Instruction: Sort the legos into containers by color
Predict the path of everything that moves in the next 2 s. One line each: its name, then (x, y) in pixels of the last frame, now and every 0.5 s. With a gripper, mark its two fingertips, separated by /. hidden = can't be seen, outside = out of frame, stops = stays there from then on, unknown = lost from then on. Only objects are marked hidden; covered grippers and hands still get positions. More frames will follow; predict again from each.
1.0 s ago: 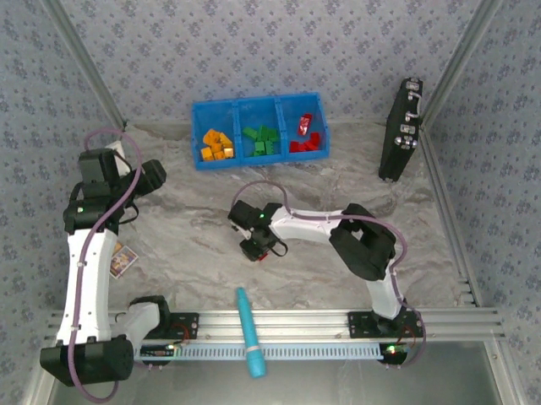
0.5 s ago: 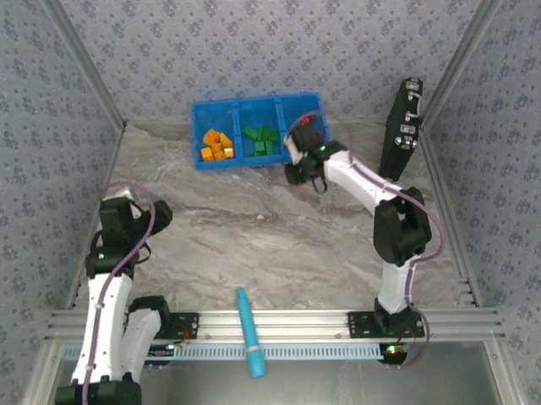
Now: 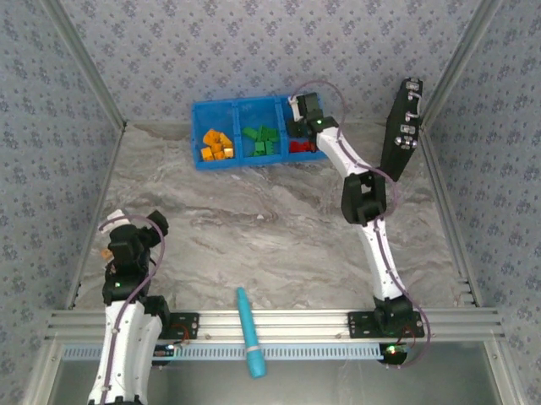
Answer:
red lego brick: hidden (301, 160) (333, 189) (339, 200) (335, 205)
blue three-compartment bin: (260, 132) (256, 154) (286, 186) (290, 194) (285, 195)
robot's left gripper: (128, 233)/(154, 215) (131, 229)/(159, 216) (152, 200)/(180, 195) stops
robot's right gripper: (293, 126)/(303, 122) (288, 140)/(312, 133) (318, 166)/(346, 158) (320, 185)/(333, 182) (339, 171)/(370, 168)

